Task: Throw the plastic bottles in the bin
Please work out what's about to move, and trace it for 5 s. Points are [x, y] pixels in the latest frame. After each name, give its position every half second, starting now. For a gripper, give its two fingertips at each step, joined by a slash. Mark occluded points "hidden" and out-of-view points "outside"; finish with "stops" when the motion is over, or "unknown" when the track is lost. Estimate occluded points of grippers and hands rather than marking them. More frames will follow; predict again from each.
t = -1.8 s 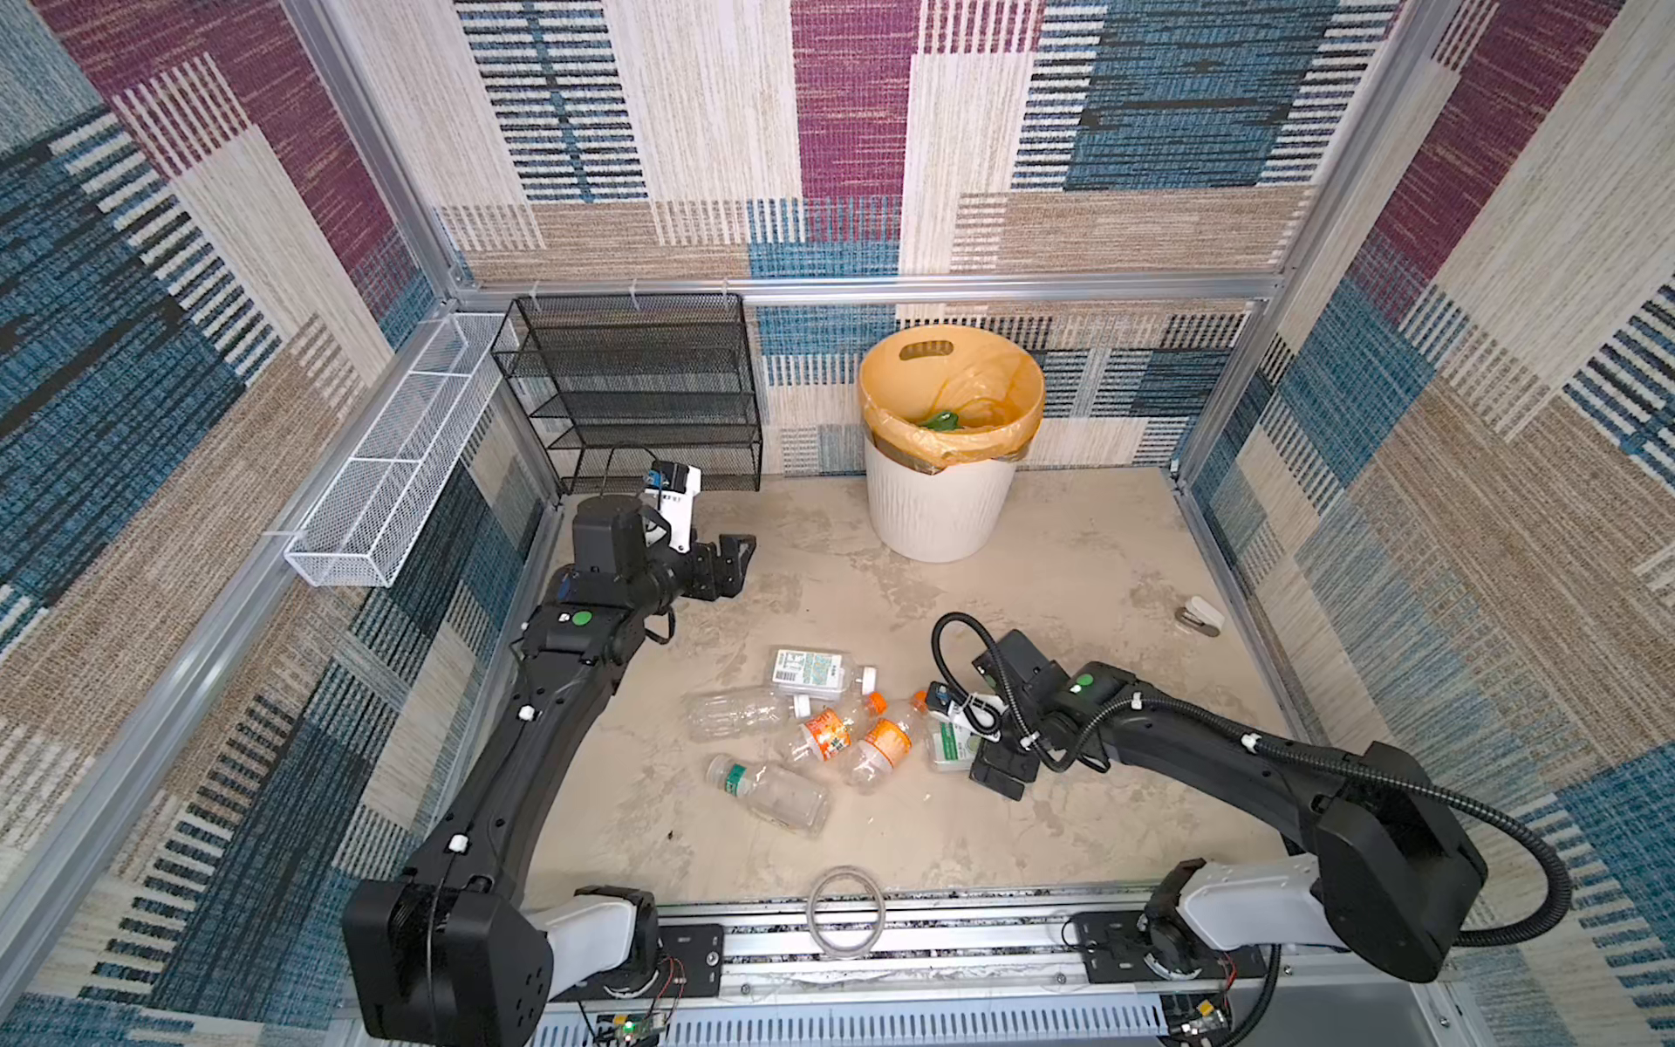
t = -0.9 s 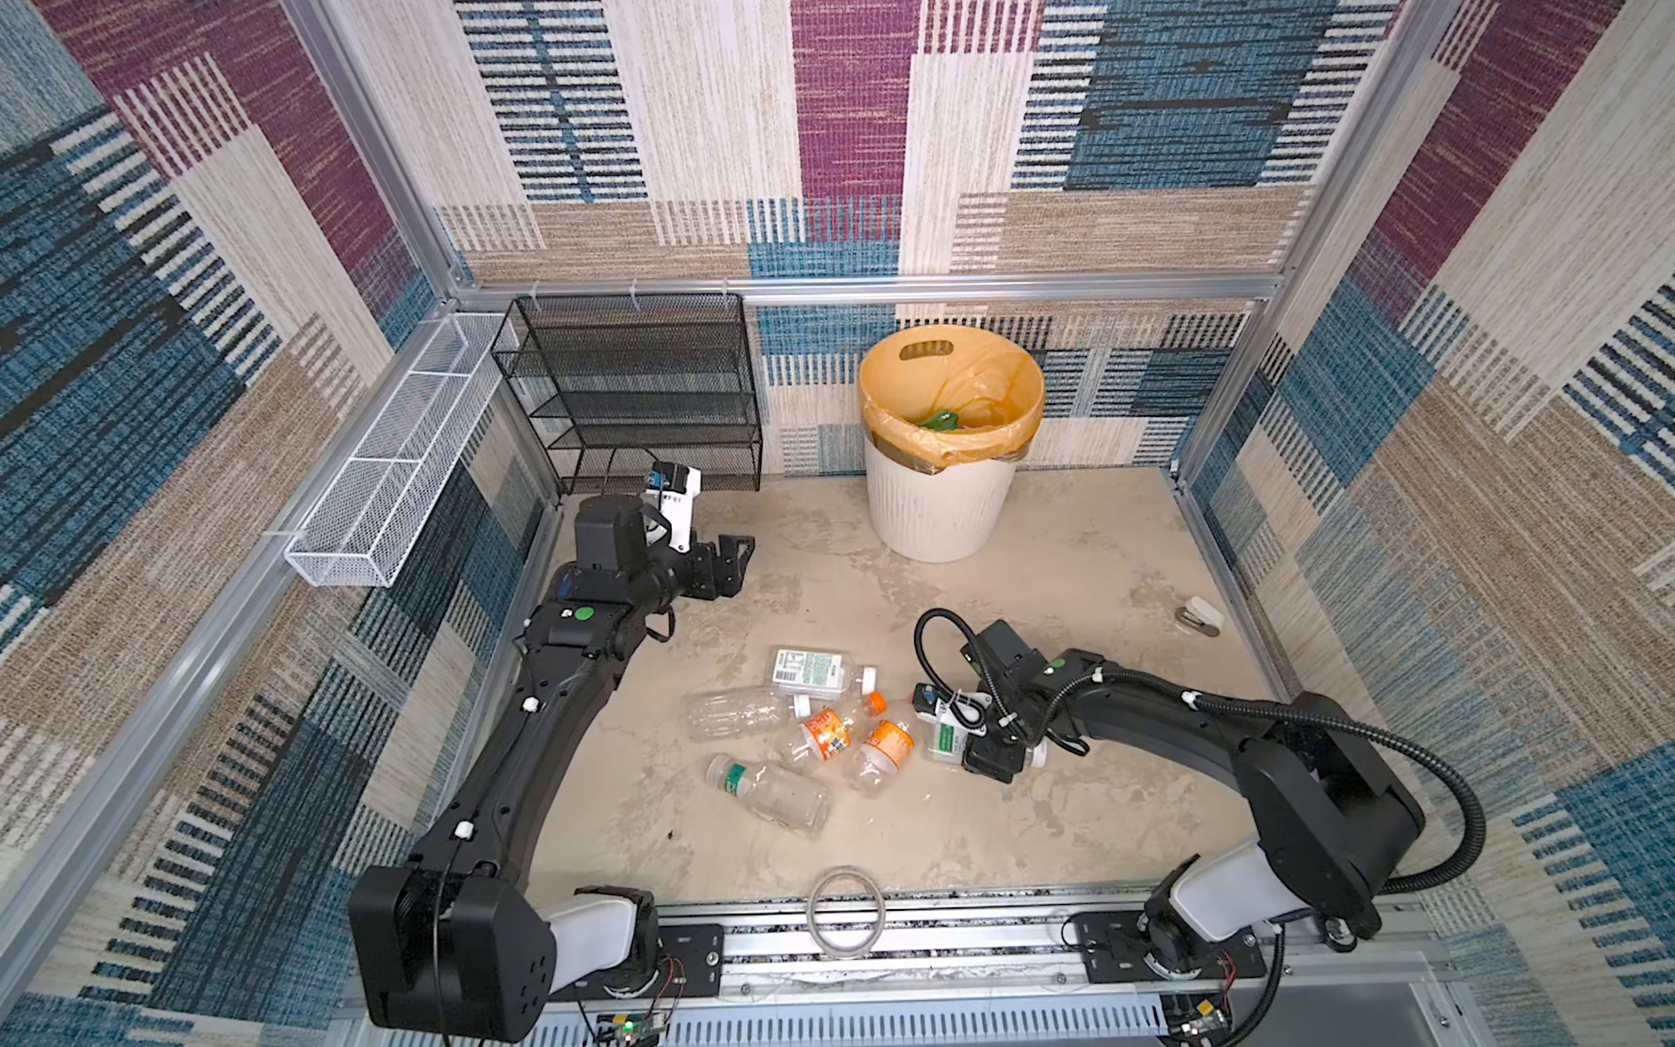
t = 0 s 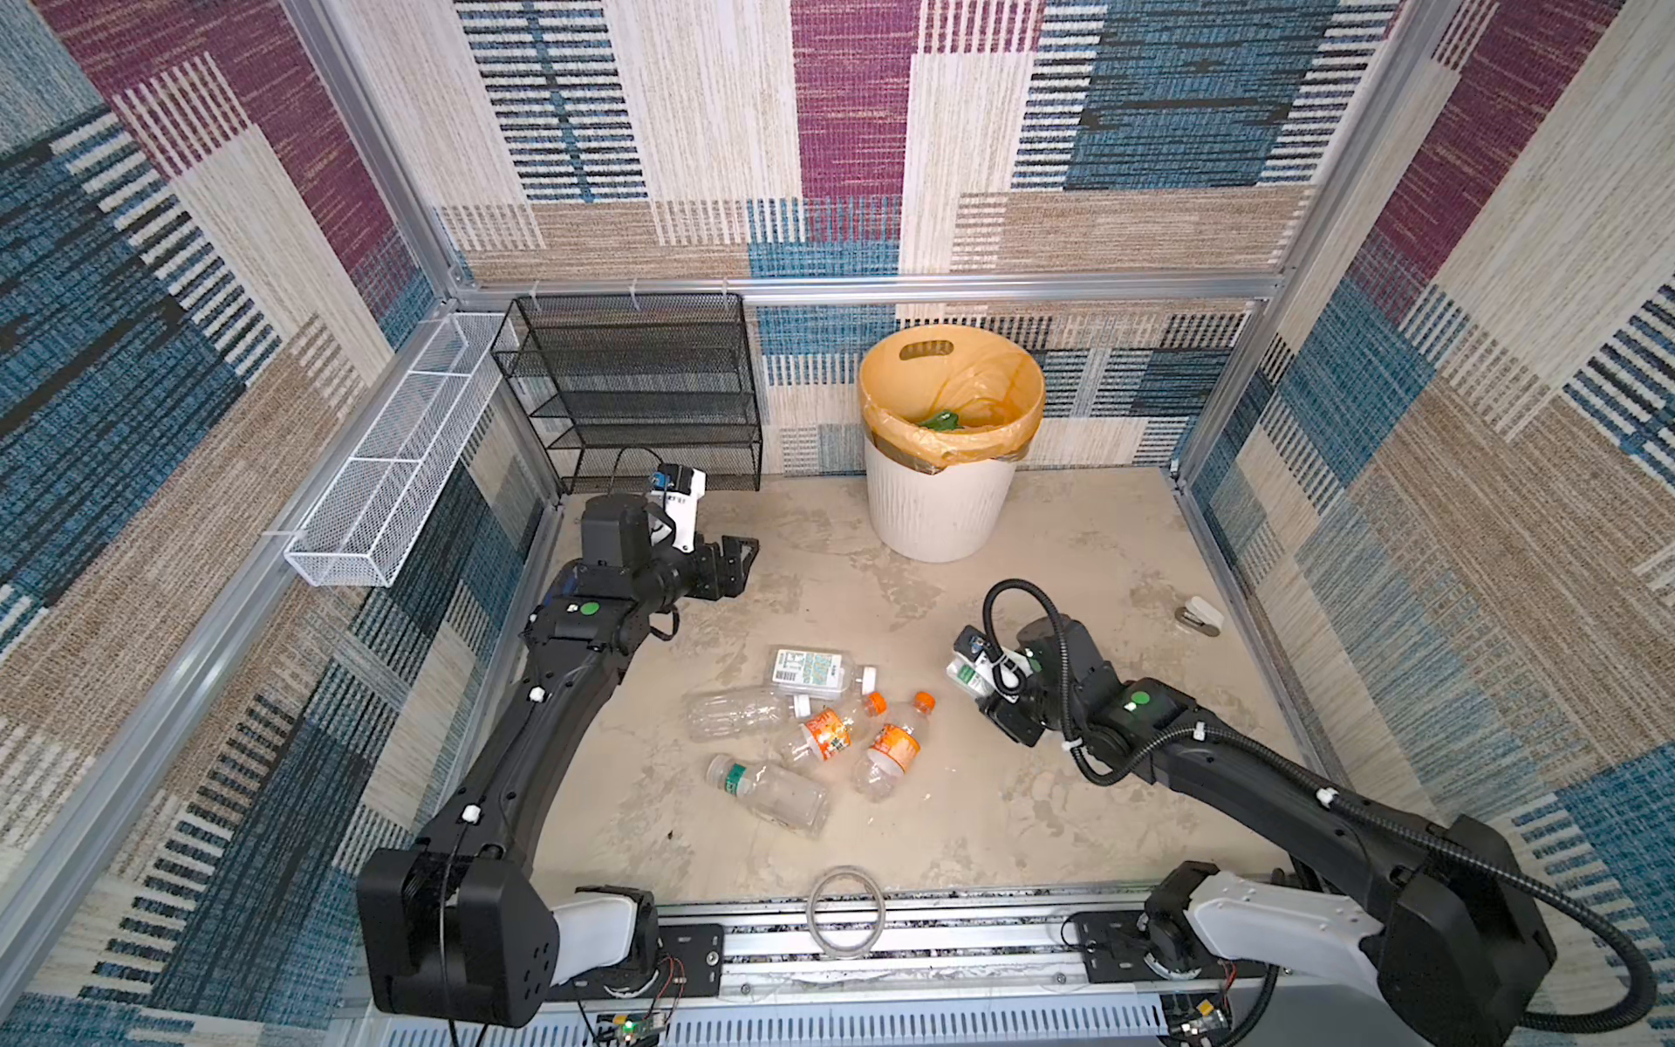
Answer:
clear bottle with green and white label: [992, 688] [1043, 580] [1144, 554] [1186, 565] [1188, 573] [1203, 584] [1200, 582] [1194, 572] [1131, 482] [1000, 357] [963, 416]
bottle with orange cap and label: [895, 749] [907, 753] [924, 763] [936, 770] stops
left gripper: [759, 539]/[743, 581] [770, 544]/[753, 589] [821, 578]/[795, 627] [907, 661]/[871, 694] [981, 762]/[950, 733] [976, 771]/[941, 742] [971, 780]/[937, 749] [965, 749]/[932, 751] [929, 691]/[899, 741] [880, 657]/[852, 716] [914, 690]/[881, 726]
right gripper: [984, 707]/[1008, 673] [1018, 595]/[1065, 577] [1101, 560]/[1169, 568] [1142, 569]/[1207, 590] [1144, 576]/[1209, 597] [1161, 585]/[1227, 607] [1157, 586]/[1222, 607] [1148, 576]/[1215, 598] [1089, 483]/[1154, 507] [997, 342]/[1056, 368] [1034, 415]/[1088, 445]

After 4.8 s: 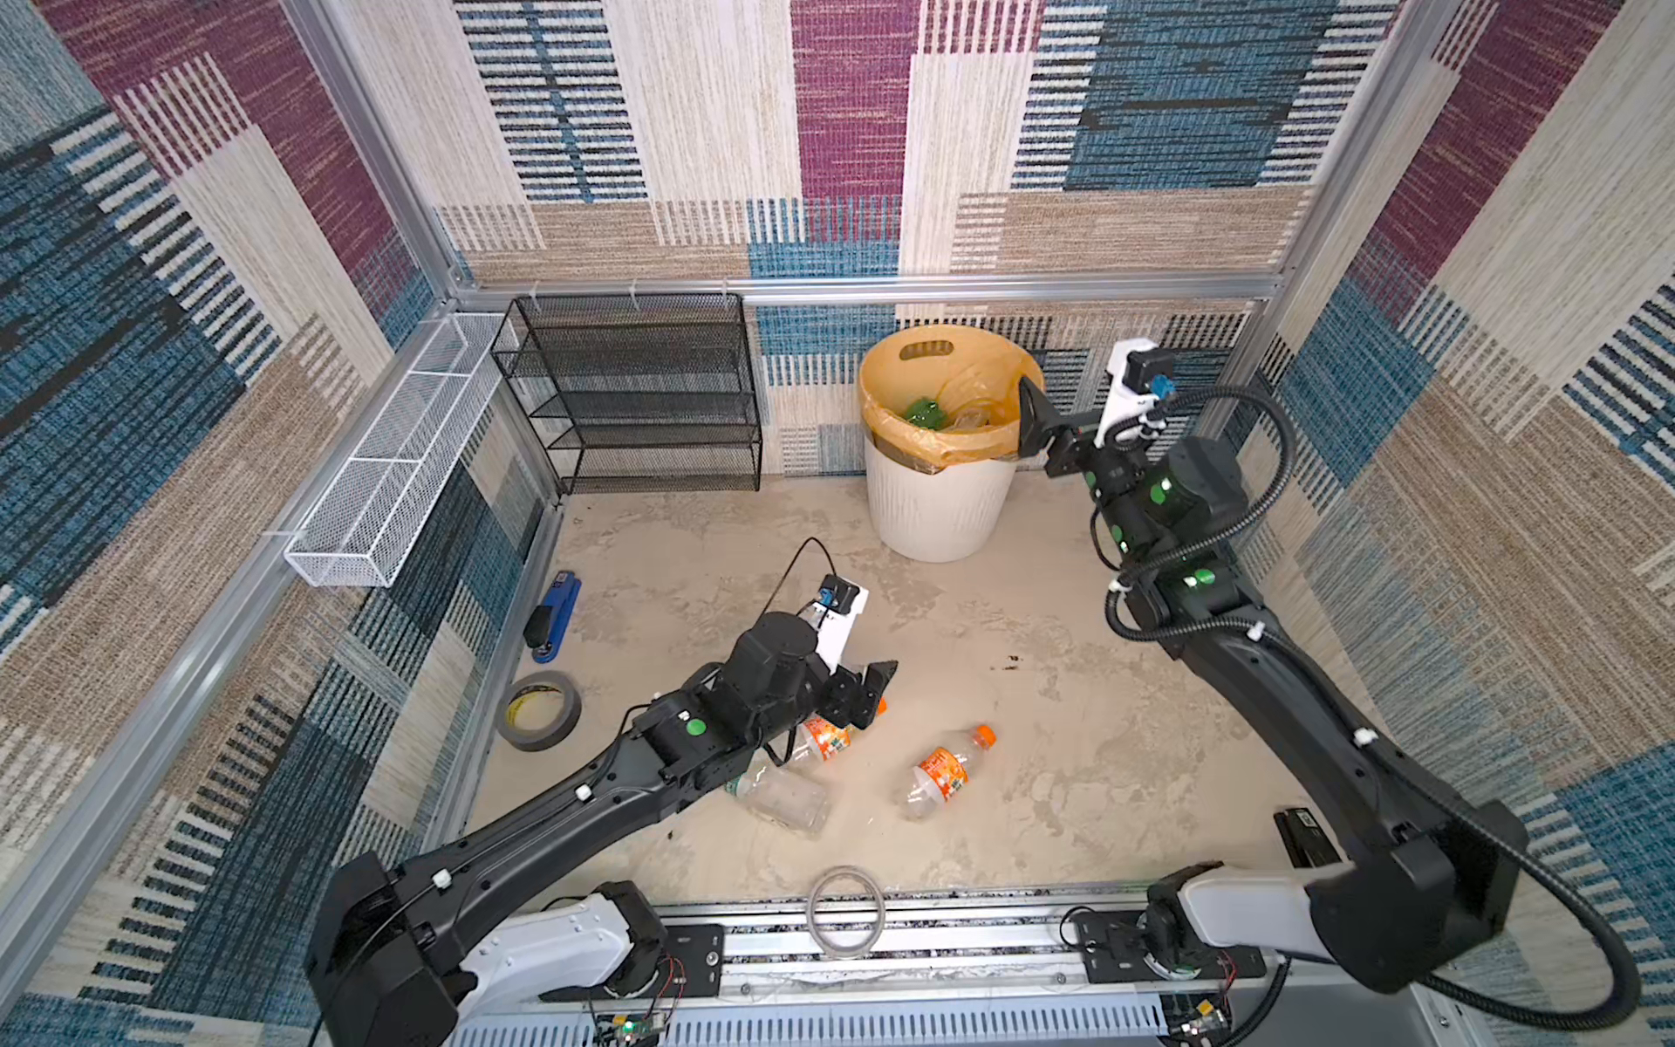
bottle with orange cap and label: [945, 772] [945, 772] [946, 770] [956, 732] [977, 576] [963, 388] [979, 403] [971, 416] stops
left gripper: [898, 662]/[866, 720] [947, 746]/[910, 739] [969, 796]/[935, 754] [973, 756]/[943, 719] [997, 604]/[953, 565] [1011, 375]/[957, 370] [992, 429]/[947, 419] [932, 419]/[879, 414] [817, 493]/[789, 517] [701, 568]/[699, 620] [696, 565]/[696, 620]
right gripper: [1023, 377]/[1078, 408] [1056, 490]/[1108, 518] [1079, 558]/[1128, 586] [1083, 558]/[1130, 586] [1084, 558]/[1131, 586] [1073, 553]/[1135, 563] [1065, 552]/[1131, 555] [1036, 565]/[1099, 563] [920, 675]/[963, 654] [803, 785]/[827, 746] [778, 827]/[798, 777]

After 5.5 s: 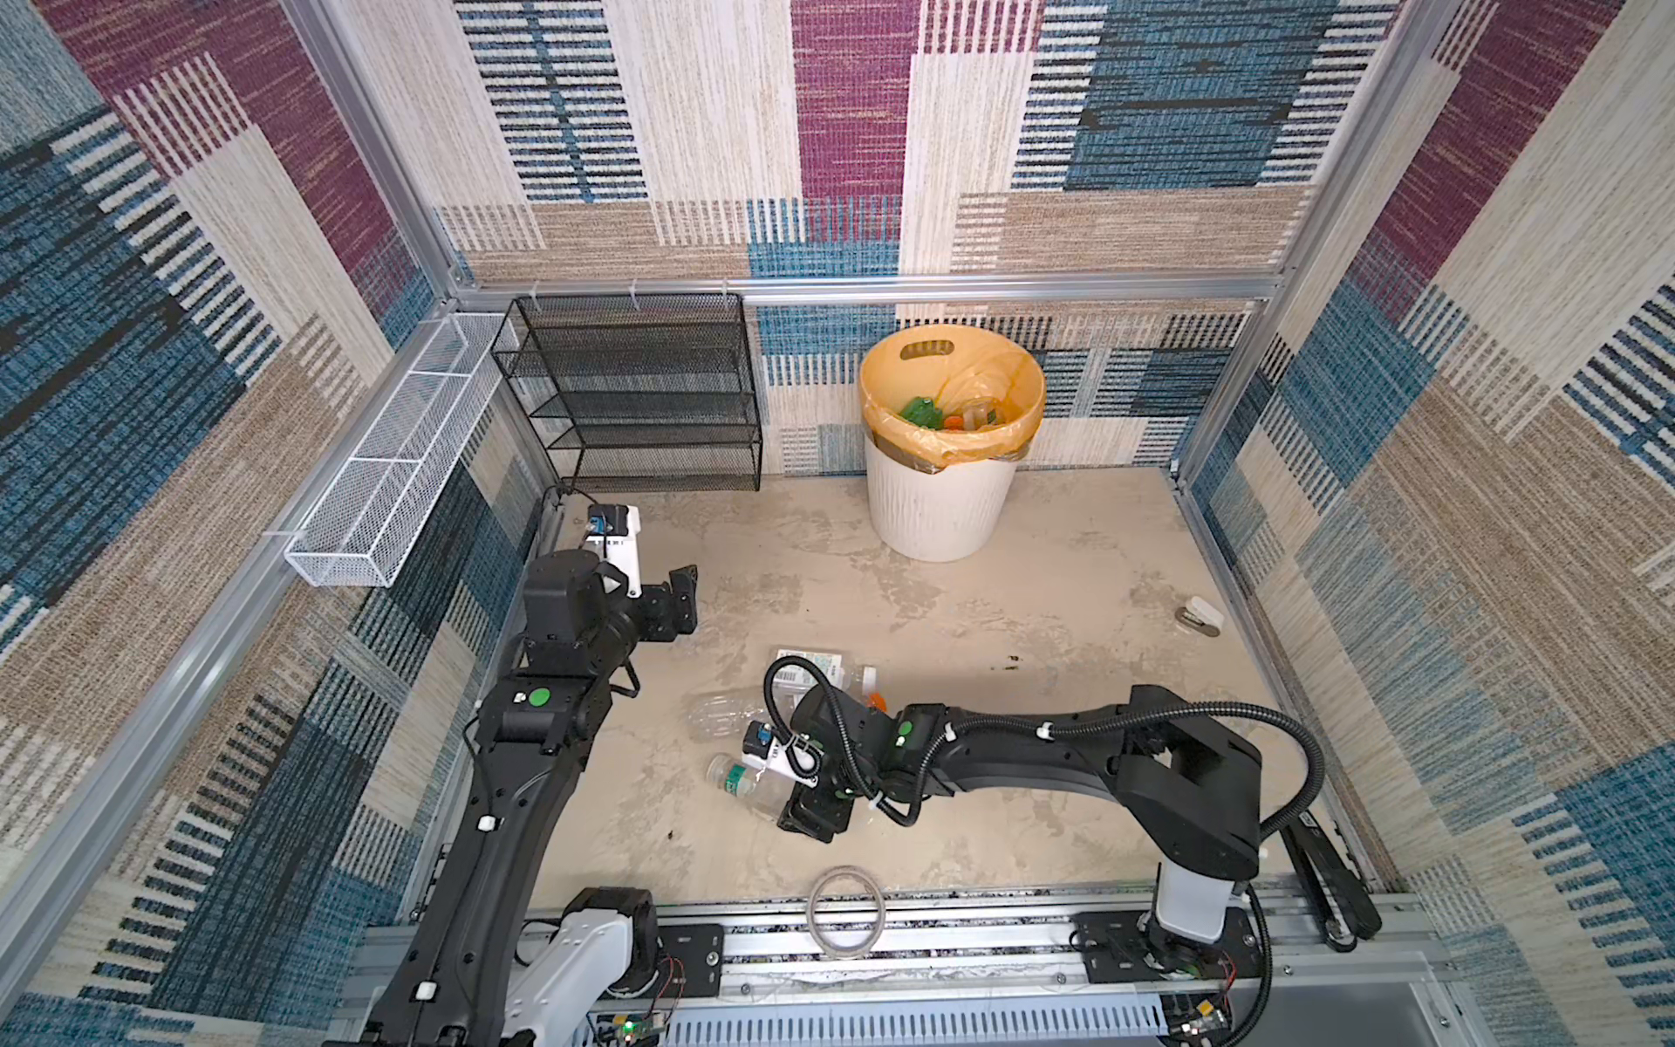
clear bottle with green neck band: [772, 790] [769, 793] [773, 776] [837, 677] [1029, 549] [1158, 401] [976, 403] [937, 408] stops
left gripper: [696, 565]/[696, 620] [696, 565]/[696, 620] [696, 565]/[696, 620] [713, 572]/[709, 628] [769, 604]/[744, 659] [828, 650]/[789, 707] [847, 699]/[812, 753] [869, 744]/[833, 788] [877, 749]/[840, 788] [872, 752]/[837, 786] [861, 740]/[837, 777]
right gripper: [780, 825]/[798, 777] [783, 819]/[798, 780] [790, 804]/[808, 767] [848, 714]/[879, 680] [1005, 594]/[1059, 580] [1114, 439]/[1182, 450] [1023, 346]/[1087, 361] [1059, 432]/[1114, 453] [1078, 514]/[1131, 537] stops

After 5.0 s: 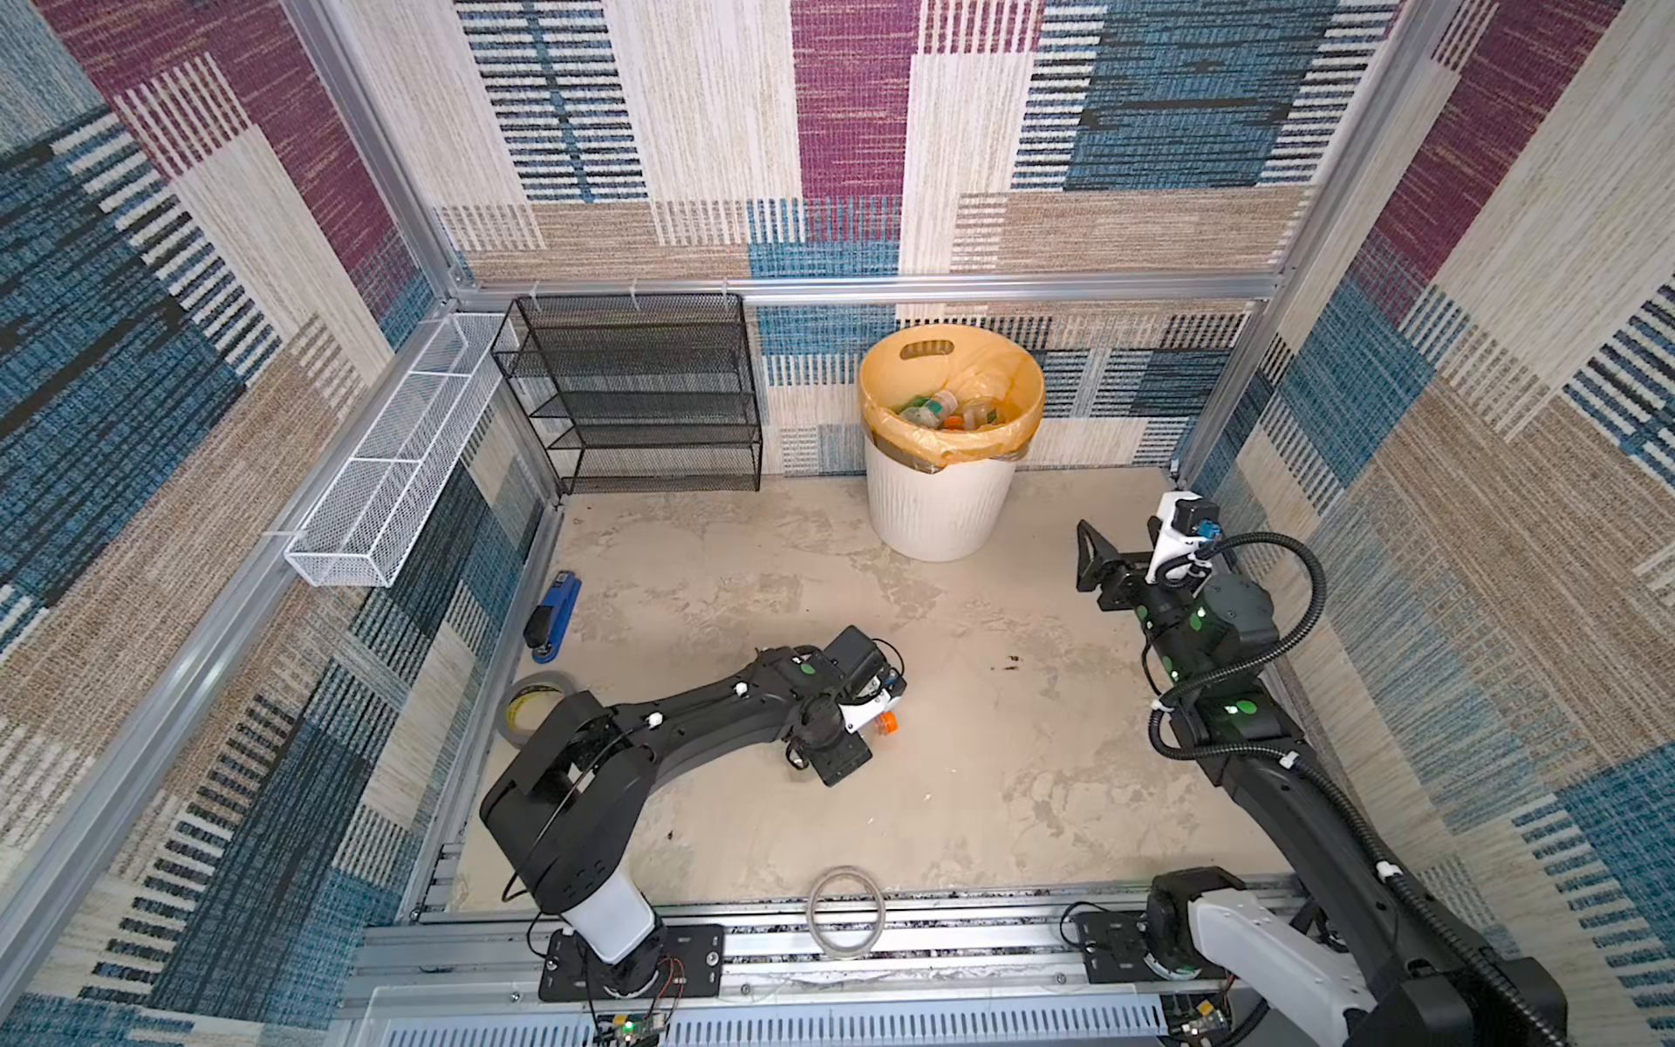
bottle with orange cap and label: [837, 741] [845, 730] [903, 612] [960, 463] [976, 389] [969, 400] [974, 412] stops
left gripper: [861, 741]/[837, 777] [861, 730]/[837, 767] [919, 631]/[882, 605] [988, 475]/[932, 449] [1013, 383]/[958, 376] [986, 377]/[942, 387] [882, 465]/[853, 495] [779, 555]/[766, 610] [760, 584]/[747, 639] stops
right gripper: [1081, 521]/[1136, 542] [1078, 529]/[1133, 547] [1068, 555]/[1128, 563] [1073, 553]/[1133, 559] [1073, 556]/[1133, 555] [1059, 565]/[1118, 557] [988, 594]/[1040, 580] [908, 628]/[949, 607] [857, 655]/[876, 634] [835, 681]/[851, 642] [825, 683]/[840, 646]

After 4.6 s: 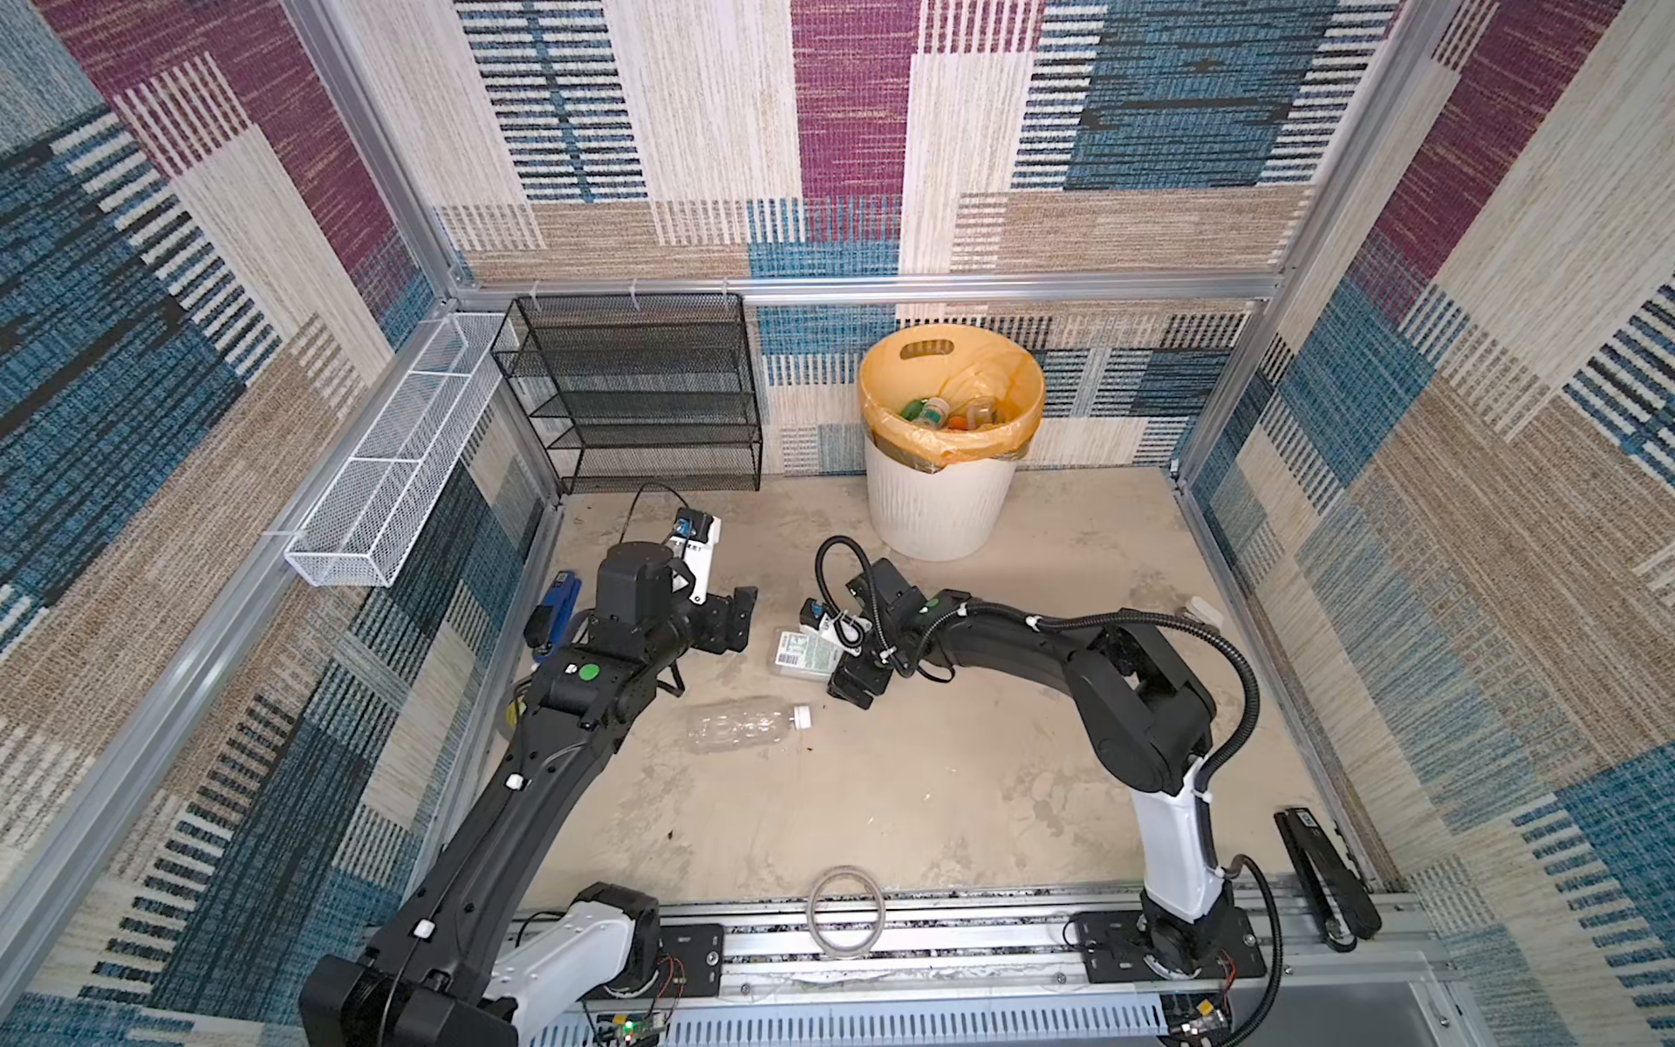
square bottle with white label: [819, 660] [815, 662] [873, 651] [916, 662] [923, 665] [924, 663] [950, 627] [1015, 560] [1136, 513] [1018, 275] [966, 372]
left gripper: [756, 586]/[743, 641] [756, 586]/[743, 641] [759, 589]/[746, 641] [762, 592]/[749, 641] [762, 592]/[749, 641] [762, 592]/[749, 641] [769, 597]/[752, 648] [793, 618]/[767, 673] [814, 636]/[780, 694] [814, 636]/[780, 694] [821, 664]/[784, 716]
right gripper: [830, 688]/[845, 644] [823, 681]/[838, 646] [876, 671]/[896, 640] [898, 673]/[926, 647] [898, 668]/[929, 644] [900, 670]/[929, 644] [926, 630]/[964, 611] [987, 563]/[1036, 560] [1099, 523]/[1165, 534] [981, 283]/[1050, 309] [1008, 354]/[1068, 374]

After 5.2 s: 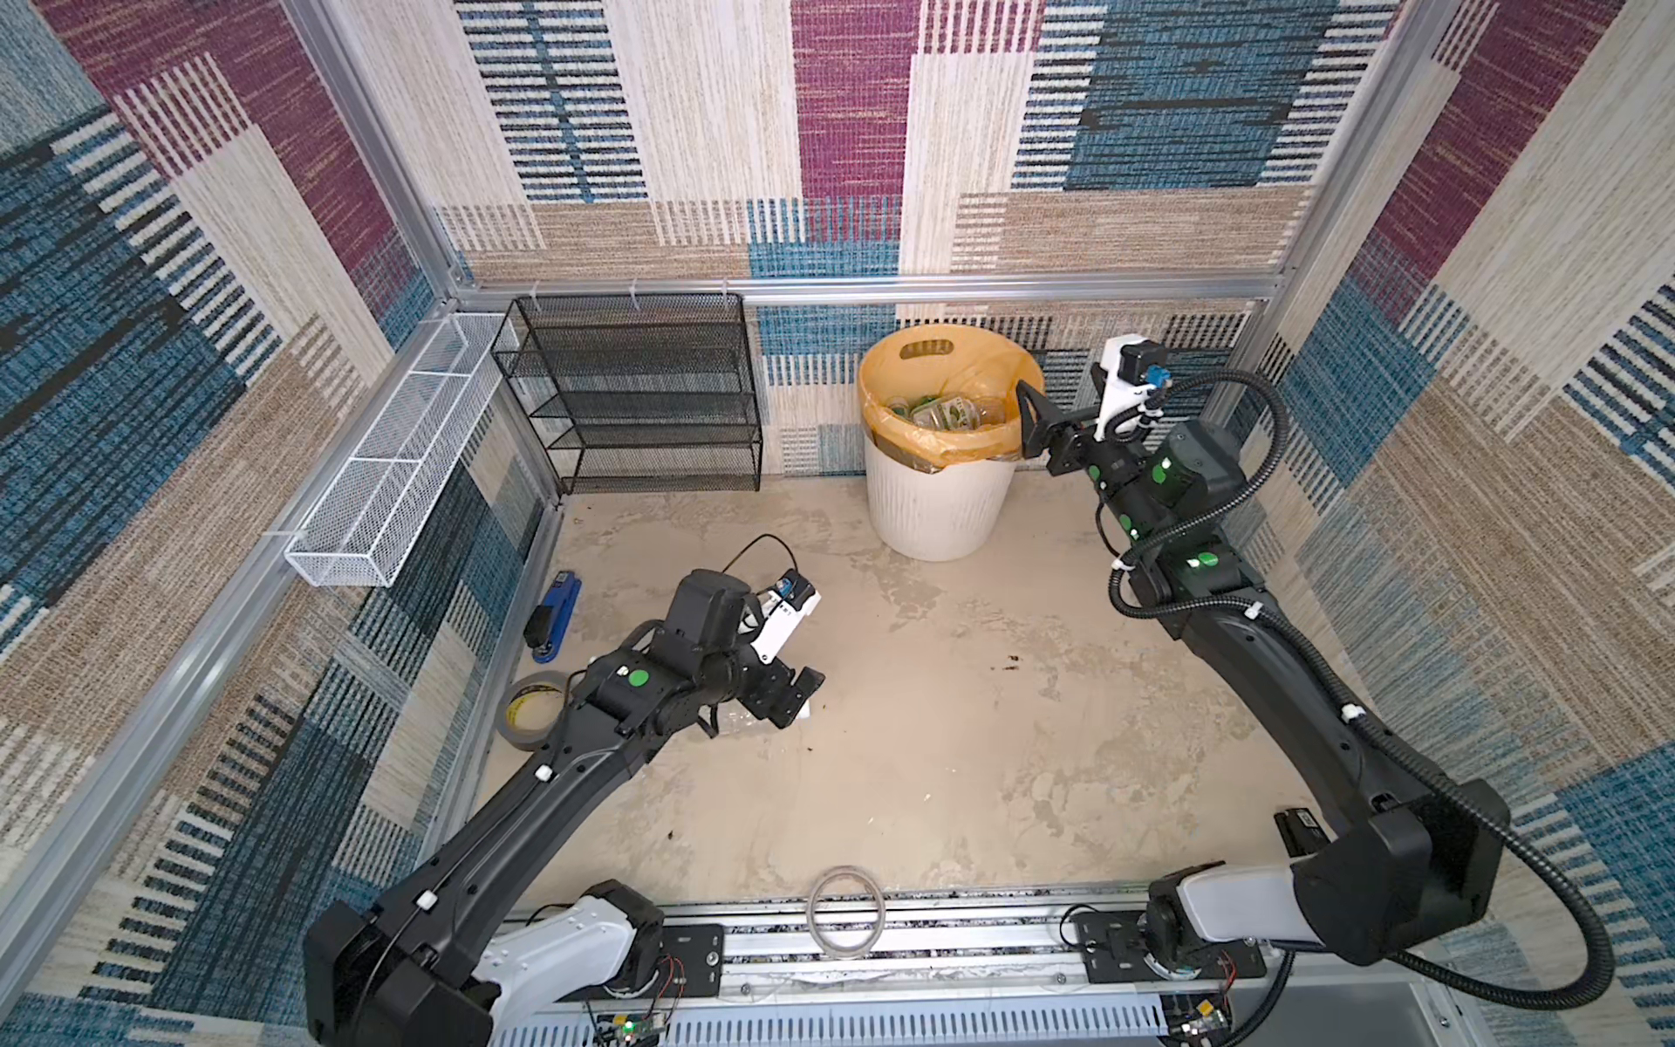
plain clear bottle with white cap: [746, 709] [746, 709] [746, 709] [755, 686] [782, 650] [872, 578] [935, 500] [947, 366] hidden [919, 385] [919, 385]
left gripper: [824, 675]/[785, 725] [804, 727]/[760, 766] [772, 720]/[743, 756] [779, 699]/[748, 729] [807, 668]/[771, 681] [904, 599]/[853, 575] [977, 504]/[911, 481] [1004, 341]/[948, 350] [938, 422]/[888, 438] [793, 546]/[730, 562] [707, 622]/[625, 631]
right gripper: [1018, 382]/[1076, 400] [1065, 475]/[1130, 475] [1057, 492]/[1120, 487] [1059, 517]/[1120, 513] [1059, 545]/[1119, 543] [1057, 581]/[1115, 582] [1058, 600]/[1115, 602] [1060, 593]/[1115, 596] [1068, 599]/[1124, 603] [1091, 608]/[1147, 627] [1107, 615]/[1159, 647]

